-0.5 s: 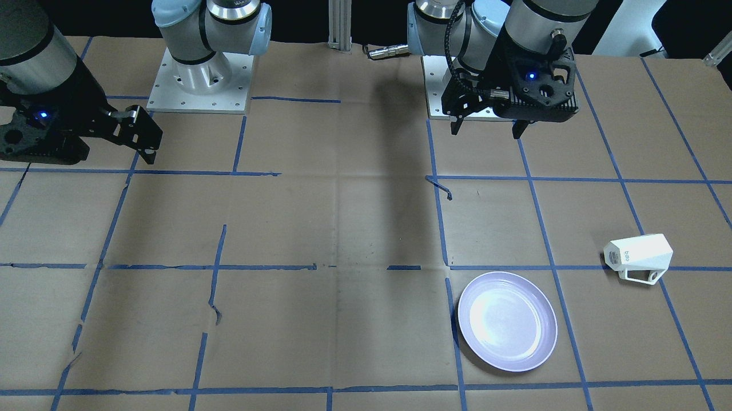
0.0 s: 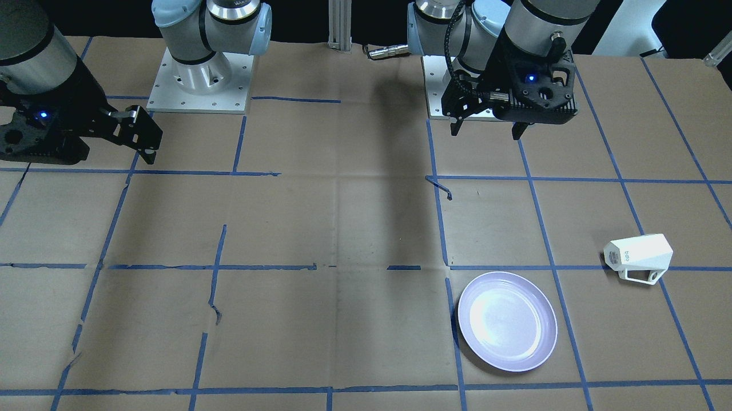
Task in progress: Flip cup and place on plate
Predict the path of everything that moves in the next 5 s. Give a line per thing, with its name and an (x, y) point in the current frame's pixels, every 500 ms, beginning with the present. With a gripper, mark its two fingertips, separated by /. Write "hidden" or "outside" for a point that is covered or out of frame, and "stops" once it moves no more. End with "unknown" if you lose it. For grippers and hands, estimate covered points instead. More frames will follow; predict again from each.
robot's left gripper: (512, 135)/(456, 131) (517, 137)/(462, 132) (613, 153)/(558, 147) outside/(681, 163) outside outside outside/(714, 215) (697, 241)/(689, 224) (674, 246)/(675, 229) (658, 246)/(665, 231) (652, 248)/(660, 233)

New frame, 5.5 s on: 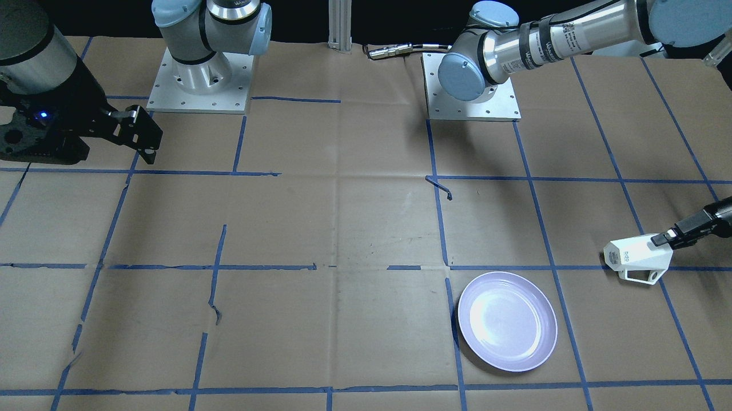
white faceted cup: (638, 256) (654, 244) (670, 232) (678, 236) (684, 240) (631, 266) (570, 294) (518, 318) (515, 313) stops
robot's left gripper: (650, 248)/(654, 242) (657, 244)/(658, 243) (683, 222)/(684, 221) (705, 212)/(705, 212) (672, 254)/(670, 254) (570, 291)/(567, 290) (511, 298)/(508, 297) (498, 306)/(496, 306) (502, 305)/(490, 302) (531, 302)/(487, 294) (547, 250)/(493, 244)

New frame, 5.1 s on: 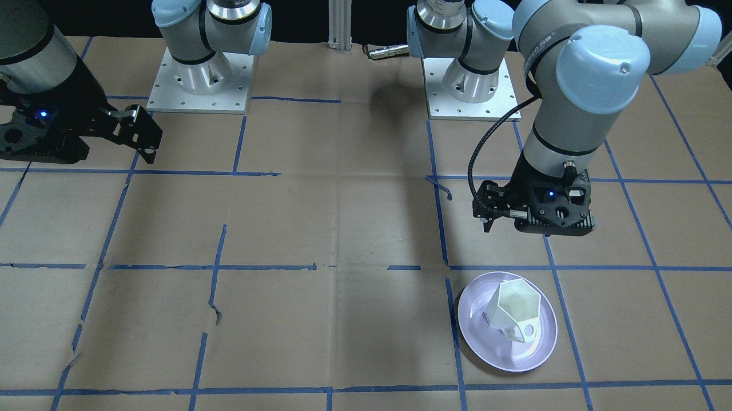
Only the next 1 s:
robot's left gripper: (542, 231)/(487, 228) (515, 177)/(459, 174) (509, 153)/(453, 151)

